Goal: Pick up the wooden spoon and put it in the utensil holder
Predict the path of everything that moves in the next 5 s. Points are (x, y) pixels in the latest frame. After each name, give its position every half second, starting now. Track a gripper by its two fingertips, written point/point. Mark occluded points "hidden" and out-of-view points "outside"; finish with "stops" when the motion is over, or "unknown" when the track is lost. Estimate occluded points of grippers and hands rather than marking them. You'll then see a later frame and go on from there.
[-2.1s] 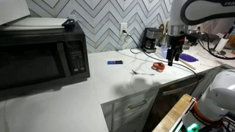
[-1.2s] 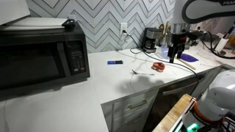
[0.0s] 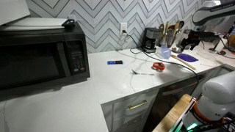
wooden spoon: (183, 62) (183, 62) (183, 62) (183, 62) (183, 62) (183, 62) (183, 62) (183, 62) (182, 62) (183, 54) (184, 42)
gripper: (191, 50)/(182, 51) (193, 52)/(184, 53) (193, 52)/(184, 53) (194, 54)/(185, 55) (191, 57)/(183, 58) (189, 59)/(181, 59) (186, 60)/(180, 60) (184, 61)/(180, 61) (182, 61)/(179, 61) (182, 58)/(180, 58) (185, 44)/(183, 44)

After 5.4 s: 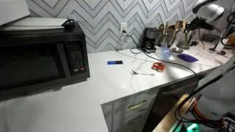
wooden spoon: (185, 32) (183, 15) (180, 14) (180, 14) (179, 15) (178, 18) (177, 22) (175, 24) (174, 28) (174, 30) (174, 33)
gripper: (187, 32)/(184, 31) (183, 19)/(181, 19) (186, 12)/(184, 11) (186, 12)/(184, 11) (182, 11)/(180, 11) (181, 17)/(179, 16) (179, 21)/(177, 21) (176, 25)/(174, 24) (175, 29)/(173, 29) (174, 31)/(173, 30) (176, 33)/(172, 32)

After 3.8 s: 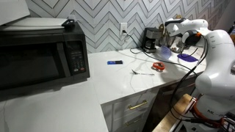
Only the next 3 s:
wooden spoon: (174, 27) (174, 29) (174, 32) (174, 34) stops
gripper: (175, 27)/(173, 27) (175, 30)/(173, 30) (174, 31)/(172, 31) (179, 32)/(173, 31) (185, 29)/(177, 28) (188, 28)/(180, 27) (189, 28)/(181, 27)

